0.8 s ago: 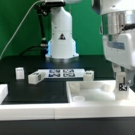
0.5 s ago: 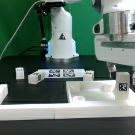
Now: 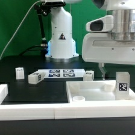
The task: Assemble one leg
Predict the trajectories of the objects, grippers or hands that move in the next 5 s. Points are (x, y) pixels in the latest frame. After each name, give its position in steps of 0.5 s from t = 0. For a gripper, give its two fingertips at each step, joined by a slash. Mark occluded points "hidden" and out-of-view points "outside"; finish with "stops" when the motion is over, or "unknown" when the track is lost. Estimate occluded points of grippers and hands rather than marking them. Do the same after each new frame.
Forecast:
gripper: (109, 80)/outside (110, 80)/outside (116, 81)/(128, 82) (115, 80)/(124, 82) (118, 80)/(121, 82) (120, 80)/(119, 82) (120, 79)/(120, 84) (114, 79)/(129, 83) (111, 80)/outside (112, 81)/(134, 82) (116, 81)/(128, 82)

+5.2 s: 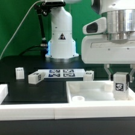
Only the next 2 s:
white table leg with tags: (121, 87) (120, 87) (119, 86) (117, 86) (116, 86)
white square tabletop: (101, 93) (99, 93) (98, 92) (96, 92) (95, 92)
gripper: (115, 81)/(127, 82) (120, 80)/(126, 82) (122, 80)/(122, 83) (119, 79)/(117, 82) (119, 78)/(115, 84)

